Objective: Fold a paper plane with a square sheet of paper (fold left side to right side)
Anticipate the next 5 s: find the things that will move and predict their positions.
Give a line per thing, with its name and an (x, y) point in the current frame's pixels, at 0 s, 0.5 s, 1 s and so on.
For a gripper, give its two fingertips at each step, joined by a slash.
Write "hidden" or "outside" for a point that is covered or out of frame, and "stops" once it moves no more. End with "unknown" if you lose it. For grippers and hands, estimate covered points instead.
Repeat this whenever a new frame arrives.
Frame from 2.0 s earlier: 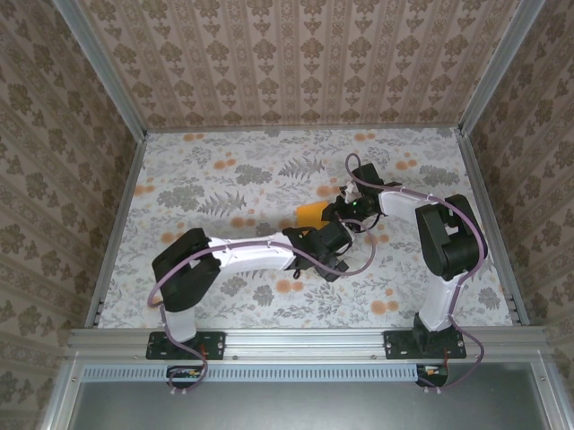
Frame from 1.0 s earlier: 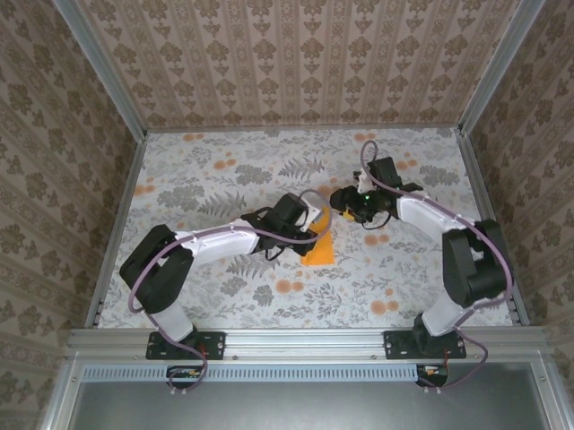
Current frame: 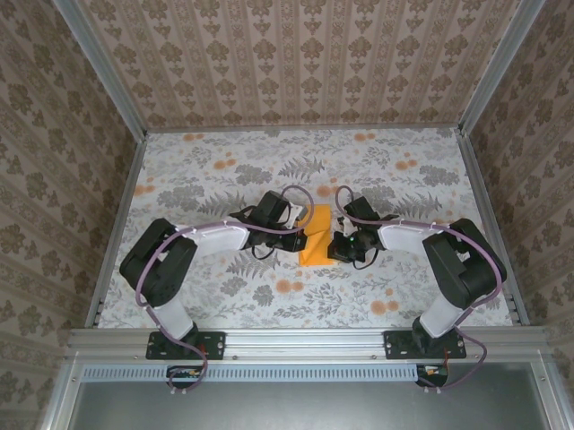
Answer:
robot's right gripper: (329, 257)/(330, 257) (329, 258)/(330, 258) (329, 258)/(330, 258) (329, 258)/(330, 258) (329, 258)/(330, 258) (329, 258)/(330, 258) (329, 258)/(330, 258) (329, 258)/(330, 258) (327, 250)/(327, 250) (314, 237)/(314, 237) (315, 241)/(315, 241)

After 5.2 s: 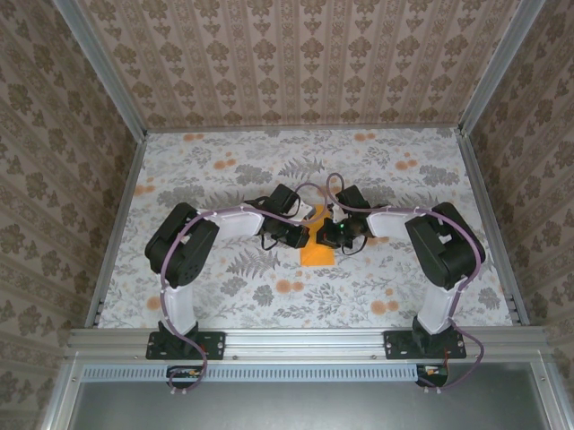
robot's left gripper: (305, 242)/(305, 242) (302, 239)/(306, 241) (307, 250)/(311, 251) (309, 261)/(313, 262) (306, 261)/(309, 261) (303, 263)/(303, 263) (299, 260)/(299, 260) (300, 261)/(302, 261) stops

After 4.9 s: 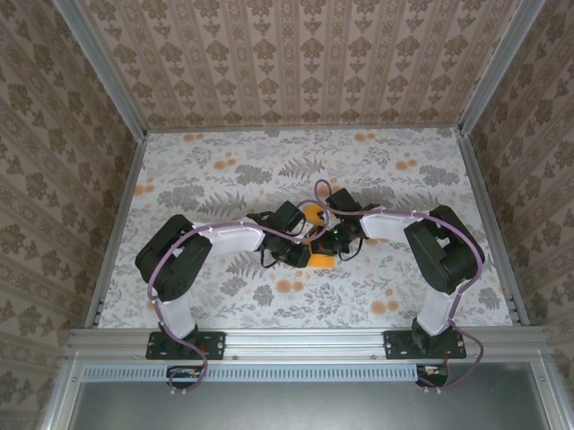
robot's left gripper: (301, 261)/(304, 263) (301, 261)/(304, 263) (301, 261)/(304, 262) (301, 260)/(304, 262) (300, 260)/(303, 262) (299, 259)/(303, 261) (316, 251)/(317, 251) (313, 252)/(314, 252) (311, 259)/(312, 259) (304, 263)/(305, 264) (290, 255)/(296, 256)
robot's right gripper: (313, 253)/(313, 253) (315, 252)/(315, 252) (320, 247)/(320, 247) (334, 238)/(334, 238) (330, 232)/(330, 232) (322, 242)/(322, 242) (323, 242)/(323, 242) (323, 243)/(323, 243) (324, 243)/(324, 243) (324, 244)/(324, 244) (323, 234)/(329, 235)

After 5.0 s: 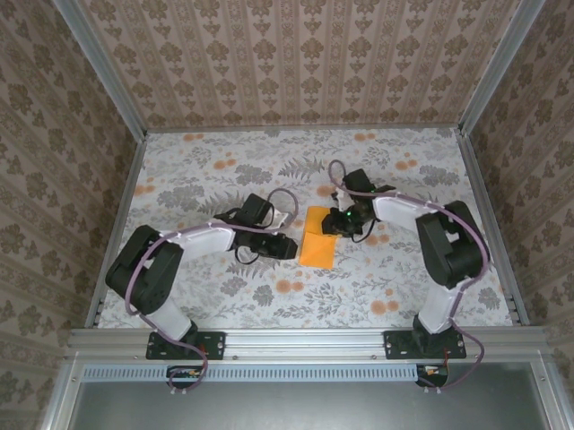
orange paper sheet: (319, 236) (319, 236) (319, 236) (323, 232) (320, 187) (315, 163) (310, 173) (302, 190) (287, 231) (292, 242) (294, 239)
robot's left gripper: (290, 254)/(296, 255) (301, 237)/(310, 238) (303, 236)/(304, 236) (297, 233)/(304, 234) (270, 197)/(287, 197) (289, 180)/(295, 181) (292, 174)/(292, 175) (294, 198)/(294, 198) (279, 230)/(279, 230) (294, 243)/(298, 244) (295, 228)/(316, 230)
robot's right gripper: (324, 233)/(329, 234) (334, 231)/(355, 237) (326, 236)/(339, 242) (317, 235)/(317, 235) (325, 184)/(325, 184) (306, 174)/(306, 174) (309, 173)/(310, 173) (357, 179)/(383, 184) (398, 195)/(433, 204) (403, 196)/(439, 205) (376, 202)/(403, 207)

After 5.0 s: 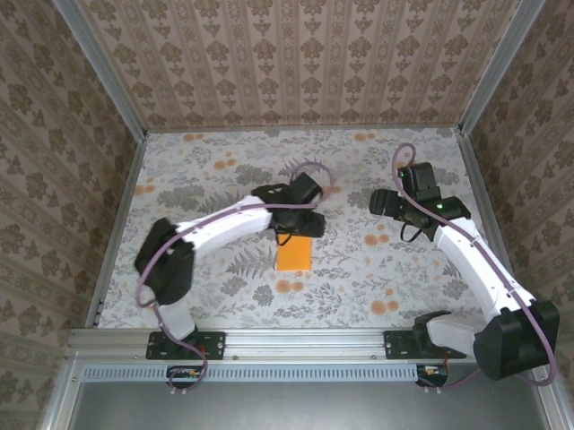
robot's left gripper: (295, 228)/(317, 230) (260, 239)/(277, 234) (264, 241)/(280, 235) (272, 246)/(287, 239) (281, 245)/(283, 244) (288, 242)/(288, 242) (290, 241)/(290, 241) (290, 242)/(290, 242) (275, 240)/(282, 235) (296, 221)/(299, 220) (301, 229)/(303, 229)
robot's right gripper: (377, 202)/(405, 207) (313, 226)/(321, 227) (301, 218)/(306, 219) (306, 223)/(310, 223) (303, 222)/(311, 222) (310, 241)/(328, 233) (298, 274)/(313, 256) (296, 258)/(296, 257) (299, 262)/(299, 261) (298, 264)/(298, 264) (301, 258)/(301, 258)

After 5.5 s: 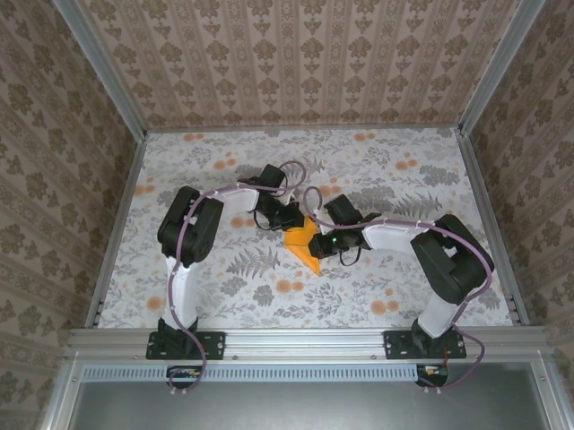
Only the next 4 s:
robot's left gripper: (302, 229)/(303, 229) (302, 229)/(303, 229) (302, 229)/(303, 229) (302, 229)/(306, 228) (291, 219)/(294, 219) (301, 246)/(303, 245) (299, 253)/(300, 253) stops
robot's right gripper: (310, 251)/(310, 251) (313, 250)/(313, 250) (314, 249)/(314, 249) (313, 250)/(313, 250) (313, 250)/(313, 250) (313, 251)/(313, 251) (313, 251)/(313, 251) (314, 246)/(320, 245) (308, 259)/(311, 259)

